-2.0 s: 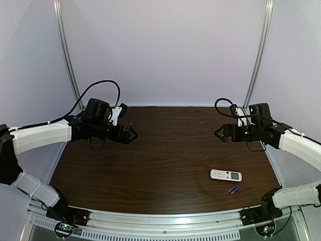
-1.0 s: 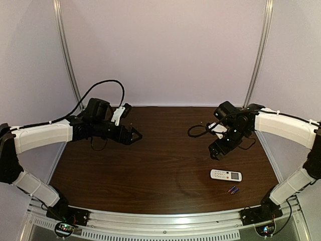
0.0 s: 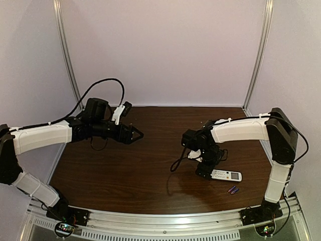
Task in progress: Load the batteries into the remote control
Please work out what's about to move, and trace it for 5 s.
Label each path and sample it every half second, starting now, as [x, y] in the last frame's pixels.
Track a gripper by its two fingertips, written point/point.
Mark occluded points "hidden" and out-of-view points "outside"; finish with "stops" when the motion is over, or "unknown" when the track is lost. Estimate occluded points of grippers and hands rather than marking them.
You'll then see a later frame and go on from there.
white remote control: [226, 175] [226, 175] [226, 175] [226, 175] [226, 175] [226, 175] [219, 173] [185, 165] [178, 159] [172, 155] [171, 158]
robot's left gripper: [131, 131]/[143, 136] [133, 130]/[144, 134] [139, 131]/[150, 137] [176, 145]/[184, 158] [207, 160]/[208, 178] [218, 167]/[217, 182] [213, 171]/[213, 179] [173, 161]/[176, 168] [166, 150]/[167, 155] [162, 155]/[161, 157] [161, 159]/[158, 161]
robot's right gripper: [208, 179]/[217, 162] [209, 179]/[217, 165] [211, 177]/[219, 163] [213, 142]/[227, 130] [223, 115]/[239, 110] [221, 118]/[236, 116] [220, 120]/[235, 118] [211, 124]/[223, 121] [204, 147]/[209, 134] [192, 166]/[195, 147] [185, 169]/[188, 150]

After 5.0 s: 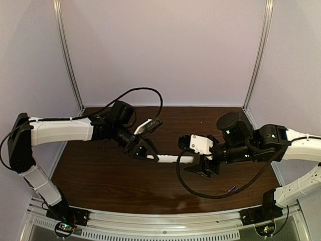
white remote control: [171, 159] [171, 160] [178, 144] [176, 144] [171, 156] [168, 159] [166, 162] [166, 167] [169, 160] [175, 139] [174, 139]
white battery cover: hidden hidden [172, 133] [166, 141] [161, 153] [160, 155] hidden hidden [160, 155] [168, 133] [167, 131]
robot's left gripper: [161, 159]/[158, 161] [163, 162]/[160, 162] [153, 130]/[152, 143] [149, 132]/[155, 162] [161, 139]/[161, 165] [163, 150]/[162, 164] [160, 153]/[159, 167] [161, 160]/[158, 173] [159, 146]/[158, 169] [143, 126]/[152, 145] [156, 132]/[165, 151]
robot's right gripper: [185, 170]/[188, 150] [184, 166]/[184, 161] [186, 161]/[187, 157] [182, 156]/[183, 155] [177, 165]/[178, 164] [176, 167]/[177, 166] [175, 160]/[177, 158] [173, 175]/[173, 174] [173, 170]/[173, 169] [179, 147]/[181, 146] [177, 149]/[179, 148]

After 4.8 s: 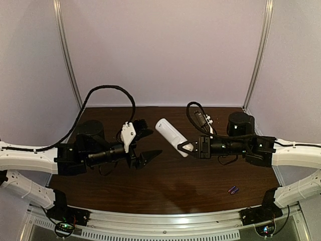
white remote control: [175, 138] [174, 140] [173, 141] [176, 142] [177, 143] [177, 144] [176, 150] [176, 149] [177, 148] [174, 160] [165, 176]
white battery cover: [167, 131] [166, 132] [166, 134] [168, 135] [169, 136] [169, 137] [167, 143] [167, 142] [168, 141] [166, 154] [157, 172]
robot's left gripper: [152, 132]/[161, 151] [155, 129]/[165, 147] [158, 129]/[167, 148] [162, 130]/[169, 146] [166, 137]/[171, 150] [151, 124]/[157, 138] [150, 127]/[155, 136] [155, 131]/[158, 139] [153, 127]/[156, 133] [150, 127]/[156, 135] [130, 141]/[137, 148]
robot's right gripper: [178, 147]/[180, 147] [177, 150]/[179, 149] [177, 151]/[179, 150] [179, 152]/[180, 151] [182, 151]/[184, 149] [182, 153]/[184, 151] [183, 161]/[184, 158] [183, 161]/[184, 158] [183, 160]/[184, 157] [181, 162]/[182, 160] [172, 187]/[173, 186]

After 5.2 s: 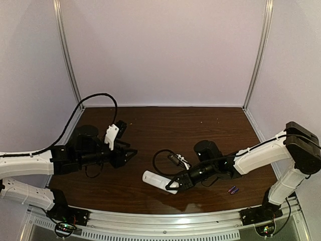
robot's left gripper: [129, 145]/[137, 151] [126, 149]/[134, 154] [124, 150]/[133, 155] [126, 162]/[134, 166] [130, 169]/[137, 172] [135, 174]/[141, 176] [144, 172]/[149, 174] [147, 172]/[151, 173] [147, 174]/[151, 176] [145, 173]/[149, 174] [145, 174]/[149, 175]
robot's right gripper: [166, 188]/[168, 187] [165, 189]/[167, 189] [167, 187]/[173, 186] [175, 178]/[183, 170] [177, 190]/[183, 179] [171, 194]/[176, 182] [170, 193]/[174, 185] stops

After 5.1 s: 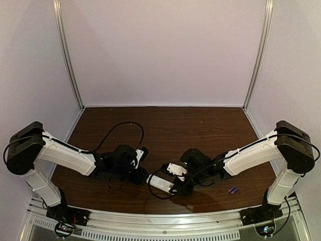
white remote control: [162, 185] [162, 185] [162, 185] [162, 185] [163, 184] [164, 182] [161, 183] [160, 180] [161, 182] [161, 181] [161, 173]
robot's left gripper: [145, 175]/[149, 176] [148, 174]/[151, 176] [149, 175]/[152, 176] [150, 174]/[154, 176] [139, 166]/[147, 169] [139, 166]/[147, 170] [140, 163]/[147, 166] [131, 158]/[139, 162] [123, 154]/[131, 158] [123, 157]/[131, 160] [122, 153]/[129, 157]
robot's right gripper: [170, 192]/[173, 185] [170, 192]/[173, 185] [170, 192]/[173, 185] [170, 192]/[173, 185] [170, 192]/[173, 184] [172, 186]/[176, 179] [175, 182]/[178, 177] [158, 186]/[163, 171] [165, 190]/[167, 174] [167, 189]/[168, 176] [166, 181]/[168, 174]

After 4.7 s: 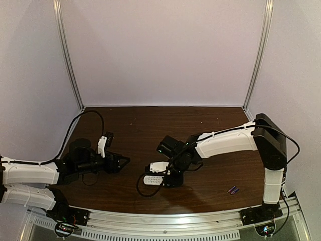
white remote control: [161, 181] [161, 167] [159, 153] [159, 154] [159, 154] [159, 154] [158, 155] [158, 155] [159, 155] [160, 155] [162, 154]
white battery cover: hidden hidden [151, 143] [151, 146] [151, 146] [151, 145] [151, 146] [150, 147] [151, 147] [151, 150] [150, 158]
robot's left gripper: [122, 156]/[130, 159] [121, 154]/[127, 161] [131, 152]/[137, 166] [137, 145]/[143, 159] [140, 142]/[145, 156] [141, 143]/[146, 156] [140, 142]/[145, 156] [142, 142]/[147, 155] [144, 141]/[149, 154] [147, 144]/[151, 155] [145, 146]/[148, 155]
robot's right gripper: [167, 186]/[168, 178] [164, 174]/[166, 168] [161, 163]/[160, 162] [160, 159]/[159, 164] [162, 158]/[158, 162] [161, 161]/[157, 163] [160, 162]/[157, 164] [160, 163]/[157, 164] [160, 162]/[157, 164] [159, 164]/[157, 165] [162, 163]/[160, 164]

